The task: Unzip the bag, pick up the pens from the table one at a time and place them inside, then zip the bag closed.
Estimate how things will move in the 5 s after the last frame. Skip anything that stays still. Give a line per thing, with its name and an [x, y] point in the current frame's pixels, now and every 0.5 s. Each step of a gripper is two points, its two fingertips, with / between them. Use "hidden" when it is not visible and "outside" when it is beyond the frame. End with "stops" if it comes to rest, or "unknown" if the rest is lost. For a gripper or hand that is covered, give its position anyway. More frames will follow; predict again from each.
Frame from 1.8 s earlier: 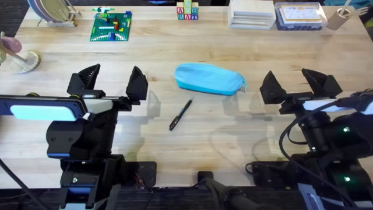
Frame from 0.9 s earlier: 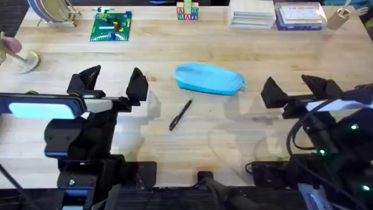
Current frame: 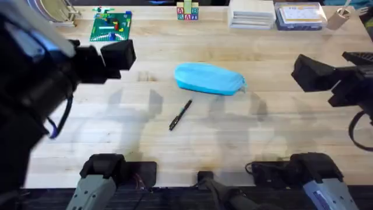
robot's left gripper: [80, 41]/[121, 42] [93, 38]/[129, 38] [99, 42]/[134, 42] [101, 42]/[135, 44] [121, 32]/[149, 47] [150, 24]/[162, 44] [168, 33]/[174, 55] [180, 47]/[183, 67] [179, 46]/[182, 68] [181, 50]/[184, 70] [184, 53]/[186, 73]
robot's right gripper: [304, 53]/[347, 51] [292, 57]/[331, 56] [285, 58]/[321, 57] stops

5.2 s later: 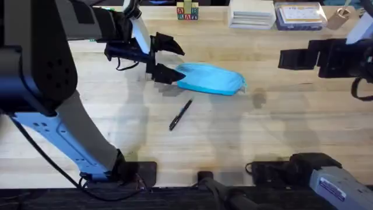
robot's left gripper: [184, 53]/[186, 73] [185, 58]/[185, 67] [185, 63]/[185, 63] stops
robot's right gripper: [285, 59]/[321, 58] [285, 59]/[321, 58] [284, 60]/[320, 60] [279, 71]/[313, 66] [264, 76]/[291, 68] [261, 75]/[280, 68] [255, 82]/[269, 73] [252, 81]/[262, 72] [249, 81]/[258, 71] [246, 81]/[254, 70] [238, 85]/[244, 74]

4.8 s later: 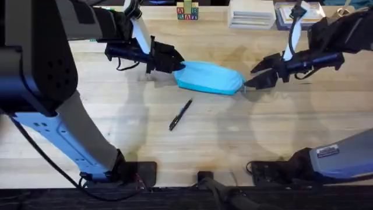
robot's right gripper: [244, 82]/[251, 71] [237, 86]/[243, 75] [238, 87]/[243, 77] [240, 87]/[243, 80] [240, 87]/[243, 80] [240, 87]/[243, 80] [241, 84]/[242, 82] [241, 83]/[241, 83] [242, 83]/[242, 83] [248, 72]/[248, 72] [245, 70]/[245, 70]

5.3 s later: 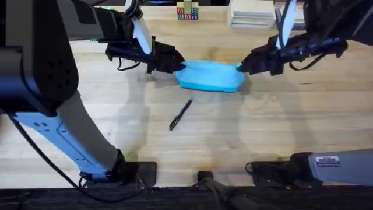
light blue zippered pencil bag: [210, 76] [210, 76] [209, 77] [207, 80] stops
robot's left gripper: [186, 63]/[186, 63] [186, 63]/[186, 63] [186, 63]/[186, 63] [184, 62]/[184, 62] [184, 61]/[184, 62] [184, 62]/[184, 62] [184, 62]/[184, 62] [184, 62]/[184, 62] [185, 62]/[185, 62] [185, 62]/[185, 62] [184, 53]/[185, 72]
robot's right gripper: [237, 67]/[237, 67] [223, 65]/[223, 65] [208, 66]/[208, 66] [195, 65]/[195, 65] [186, 62]/[186, 62] [182, 60]/[182, 60] [180, 60]/[180, 60] [177, 67]/[181, 55] [177, 69]/[187, 51] [199, 63]/[214, 44] [216, 73]/[232, 56]

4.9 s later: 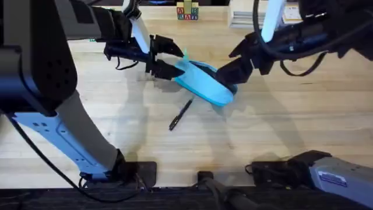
robot's left gripper: [184, 56]/[185, 69] [184, 53]/[185, 72] [172, 44]/[176, 65] [163, 50]/[168, 75] [155, 50]/[166, 71] [153, 53]/[167, 69] stops
robot's right gripper: [213, 72]/[229, 54] [221, 77]/[237, 58] [224, 79]/[241, 59] [230, 87]/[247, 67] [241, 85]/[241, 85] [241, 86]/[241, 86] [233, 89]/[233, 89] [229, 86]/[229, 86] [224, 90]/[224, 90] [220, 99]/[228, 81] [219, 93]/[229, 75]

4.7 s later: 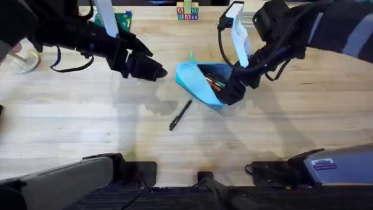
robot's left gripper: [153, 54]/[167, 69] [153, 54]/[167, 69] [153, 54]/[167, 69] [153, 54]/[167, 69] [146, 60]/[163, 72] [150, 76]/[172, 86] [156, 78]/[182, 89] [168, 85]/[192, 98] [168, 85]/[192, 98] [172, 92]/[195, 106] [175, 103]/[196, 116]
robot's right gripper: [219, 99]/[228, 81] [222, 88]/[233, 69] [240, 95]/[254, 68] [266, 116]/[287, 83] [272, 126]/[296, 99] stops

